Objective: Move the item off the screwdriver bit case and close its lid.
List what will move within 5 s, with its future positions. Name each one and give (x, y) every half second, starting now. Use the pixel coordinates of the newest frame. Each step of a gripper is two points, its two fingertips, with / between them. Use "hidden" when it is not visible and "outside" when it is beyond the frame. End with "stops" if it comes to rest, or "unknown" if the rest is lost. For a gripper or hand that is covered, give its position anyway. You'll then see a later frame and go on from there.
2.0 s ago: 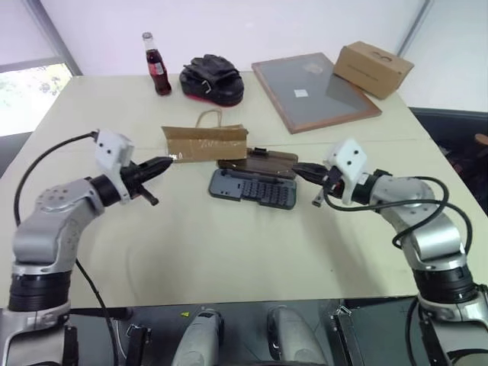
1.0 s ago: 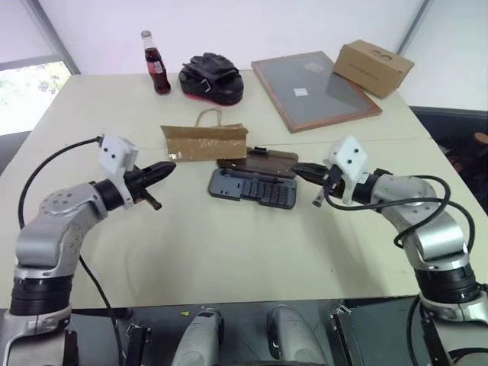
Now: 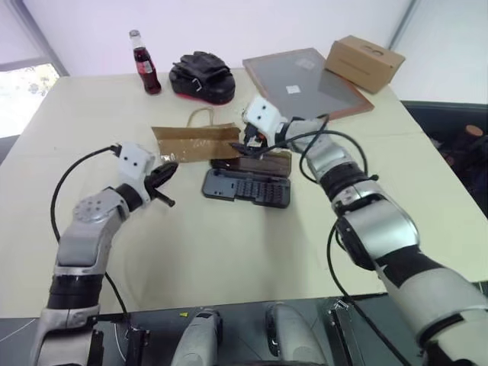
brown paper bag: (199, 143) (199, 143) (199, 143) (199, 143) (199, 143) (199, 143) (207, 140) (210, 133) (201, 131) (95, 139) (57, 169)
left gripper: (176, 162)/(178, 164) (171, 167)/(173, 170) (152, 138)/(164, 145) (131, 121)/(158, 140) (152, 124)/(176, 141) (156, 129)/(178, 145) (169, 131)/(184, 144) (177, 137)/(179, 140) (168, 133)/(170, 136) (67, 144)/(70, 146) (24, 181)/(50, 181)
right gripper: (244, 120)/(229, 144) (237, 125)/(227, 141) (248, 132)/(231, 157) (264, 130)/(242, 158) (271, 127)/(243, 149) (274, 124)/(246, 147) (280, 125)/(251, 147) (281, 126)/(251, 147) (280, 128)/(249, 149) (255, 134)/(231, 160) (242, 137)/(219, 166)

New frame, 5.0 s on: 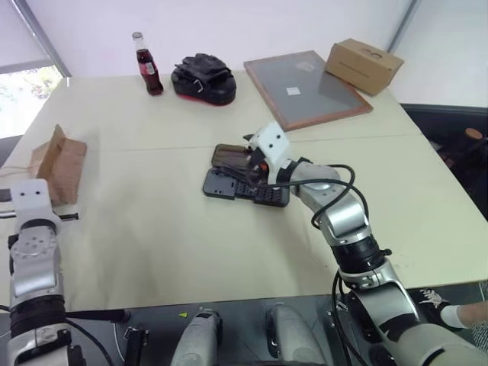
screwdriver bit case with tinted lid: (248, 177) (248, 177) (248, 177) (248, 178) (249, 182) (251, 186) (245, 194) (237, 204) (229, 214) (229, 217) (228, 222)
left gripper: (24, 181)/(50, 181) (74, 173)/(105, 177) (145, 158)/(173, 169) (184, 154)/(208, 171) (183, 151)/(207, 168) (182, 147)/(205, 165) (179, 140)/(203, 159) (179, 138)/(203, 156) (178, 136)/(202, 154) stops
right gripper: (242, 137)/(219, 166) (256, 127)/(232, 153) (274, 114)/(250, 137) (282, 115)/(264, 134) (277, 134)/(268, 147) (272, 154)/(272, 159) (266, 164)/(267, 167) (261, 172)/(261, 175) (255, 180)/(255, 183) (253, 182)/(254, 185) (255, 186)/(256, 190)

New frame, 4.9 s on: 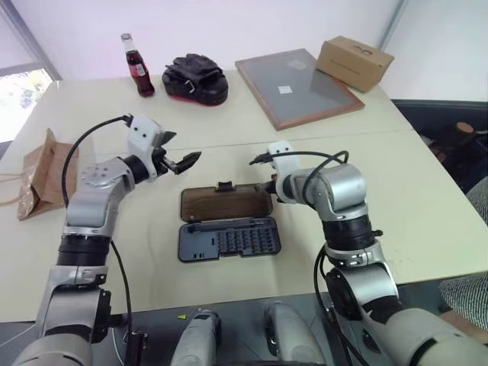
left gripper: (176, 133)/(202, 152) (176, 133)/(201, 151) (186, 131)/(210, 152) (195, 130)/(218, 154) (200, 189)/(211, 204) (201, 240)/(201, 243) (204, 241)/(204, 244) (205, 241)/(205, 244) (205, 241)/(205, 244) (205, 239)/(205, 242) (207, 237)/(207, 240)
right gripper: (255, 186)/(255, 189) (256, 188)/(257, 191) (263, 159)/(253, 172) (271, 131)/(249, 153) (269, 130)/(245, 151) (263, 135)/(239, 156) (258, 139)/(244, 165) (253, 160)/(249, 187) (252, 169)/(250, 191) (252, 184)/(253, 199) (259, 194)/(261, 201)

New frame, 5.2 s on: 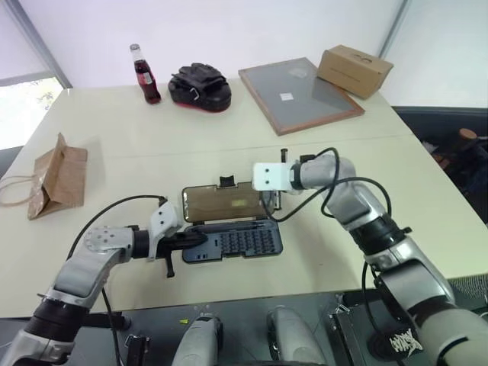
screwdriver bit case with tinted lid: (230, 222) (232, 223) (231, 226) (224, 234) (224, 233) (224, 233) (224, 233) (224, 239) (224, 242) (224, 246) (224, 249)
left gripper: (207, 236)/(207, 239) (209, 234)/(209, 237) (210, 218)/(210, 221) (199, 155)/(199, 157) (181, 171)/(181, 174) (195, 197)/(194, 201) (200, 197)/(199, 201) (201, 202)/(200, 205) (209, 204)/(208, 207) (217, 205)/(217, 208) (228, 209)/(227, 211)
right gripper: (262, 197)/(264, 201) (264, 197)/(265, 201) (263, 199)/(265, 203) (258, 206)/(259, 211) (258, 203)/(259, 208) (261, 197)/(262, 206) (282, 174)/(277, 200) (302, 157)/(291, 194) (272, 197)/(265, 226) (242, 237)/(240, 258) (211, 262)/(213, 292)

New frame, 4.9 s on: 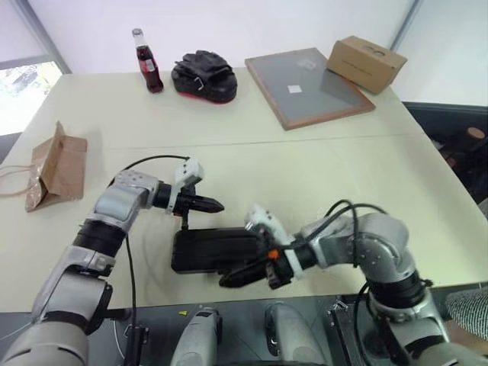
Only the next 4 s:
screwdriver bit case with tinted lid: (224, 249) (226, 247) (229, 243) (232, 240) (231, 240) (229, 240) (231, 238) stops
left gripper: (224, 207)/(223, 210) (232, 210)/(231, 213) (236, 212)/(235, 215) (241, 214)/(239, 217) (243, 214)/(241, 217) (246, 214)/(244, 217) (248, 209)/(247, 212) (240, 188)/(239, 191) (223, 163)/(223, 165)
right gripper: (218, 269)/(219, 284) (216, 258)/(217, 281) (221, 255)/(222, 268) (227, 251)/(226, 255) (224, 252)/(223, 255) (220, 252)/(220, 255) (222, 244)/(222, 248) (240, 219)/(240, 222) (260, 196)/(261, 198)

